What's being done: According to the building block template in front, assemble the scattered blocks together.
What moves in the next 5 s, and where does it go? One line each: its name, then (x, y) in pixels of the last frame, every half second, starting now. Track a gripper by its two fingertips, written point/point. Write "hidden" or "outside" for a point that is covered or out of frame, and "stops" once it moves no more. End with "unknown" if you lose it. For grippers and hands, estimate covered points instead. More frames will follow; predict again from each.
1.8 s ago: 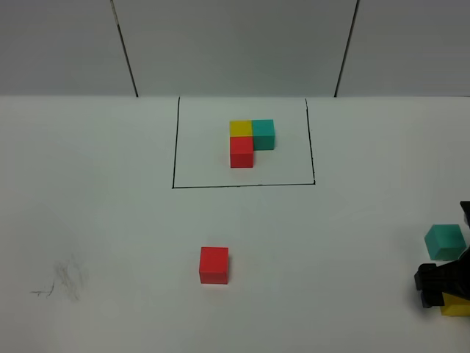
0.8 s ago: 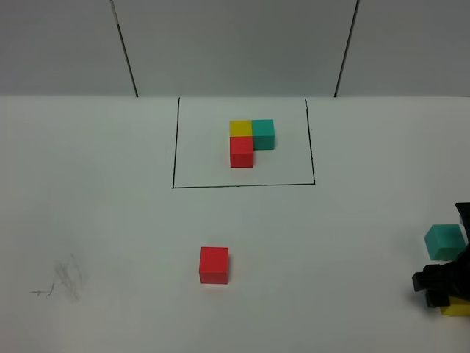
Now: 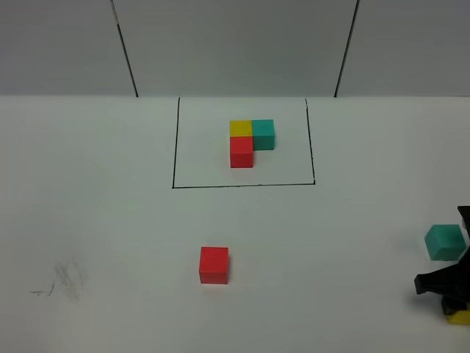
yellow block: (463, 304) (428, 252) (364, 215) (302, 208) (271, 222) (239, 236) (220, 227) (223, 217) (224, 226) (225, 231) (225, 235)
black robot gripper: (448, 313)/(469, 312) (410, 259)/(445, 259) (345, 219)/(383, 220) (284, 213)/(321, 213) (253, 228)/(289, 227) (222, 242)/(257, 240) (202, 231)/(236, 235) (207, 222)/(239, 223) (208, 232)/(239, 233) (209, 236)/(240, 237) (209, 240)/(241, 240)

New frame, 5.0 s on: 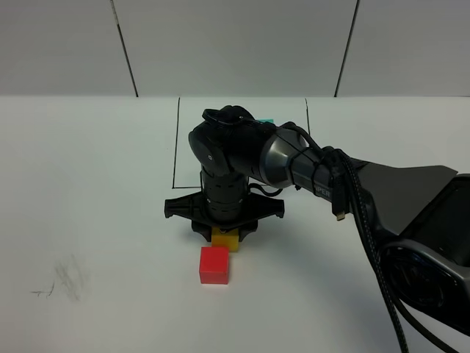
yellow block: (225, 235) (221, 235) (220, 235) (217, 237) stops
black robot gripper: (209, 240)/(241, 240) (205, 241)/(236, 241) (204, 241)/(235, 241) (202, 244)/(233, 245) (201, 247)/(231, 247) (200, 248)/(232, 248) (199, 251)/(237, 251) (193, 234)/(240, 235) (184, 209)/(244, 210) (219, 183)/(288, 182) (274, 156)/(352, 152)

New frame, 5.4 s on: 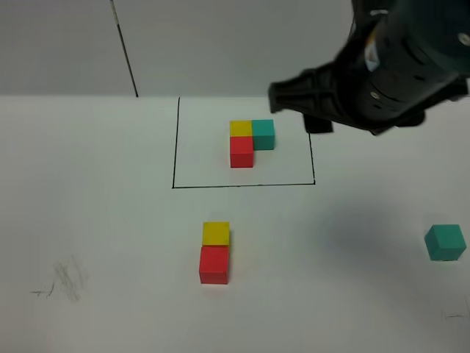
black robot gripper: (323, 132)/(408, 125) outside outside outside outside outside outside outside outside (454, 227)/(469, 221) (441, 227)/(469, 222)

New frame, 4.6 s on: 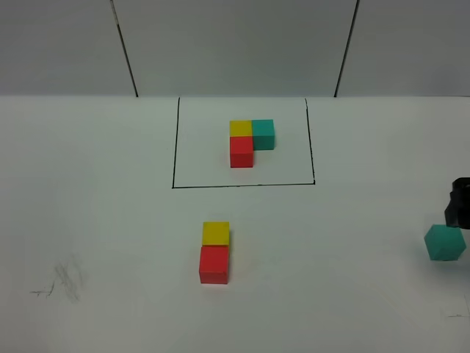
black robot gripper: (454, 227)/(469, 221) (437, 227)/(469, 222) (423, 232)/(469, 229) (424, 239)/(469, 237) (419, 245)/(469, 245) (416, 250)/(469, 249) (416, 251)/(469, 250) (418, 251)/(469, 250) (419, 254)/(469, 252) (420, 256)/(469, 253) (428, 250)/(469, 243)

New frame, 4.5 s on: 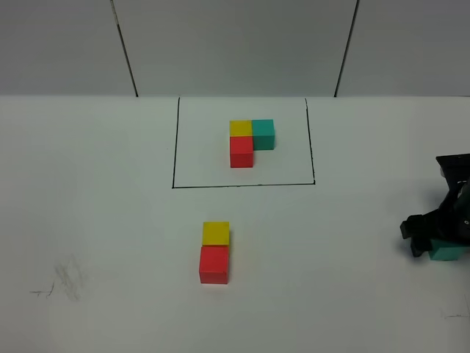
teal block: (445, 242) (449, 235) (453, 228) (456, 220) (412, 226) (367, 233) (335, 229) (309, 223) (290, 224) (278, 228) (265, 232)
black robot gripper: (419, 256)/(469, 254) (428, 250)/(469, 244) (436, 244)/(469, 233) (443, 239)/(469, 222) (407, 248)/(422, 224) (370, 257)/(372, 228) (342, 251)/(339, 223) (314, 245)/(313, 218) (295, 245)/(295, 219) (282, 247)/(282, 222) (269, 250)/(269, 225)

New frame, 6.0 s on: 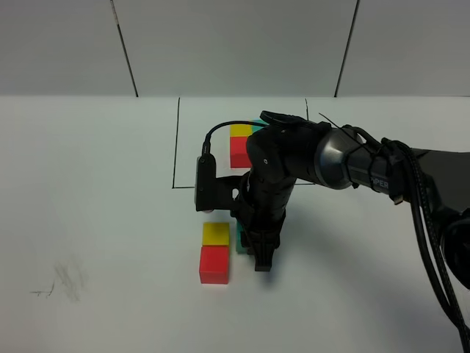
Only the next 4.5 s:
teal block: (250, 236) (247, 235) (245, 238) (243, 239) (243, 239) (243, 241) stops
black robot gripper: (255, 254)/(255, 229) (251, 252)/(251, 228) (248, 257)/(248, 232) (247, 257)/(248, 233) (247, 258)/(248, 234) (247, 261)/(248, 235) (249, 268)/(248, 232) (252, 279)/(249, 225) (285, 262)/(281, 207) (380, 205)/(374, 147)

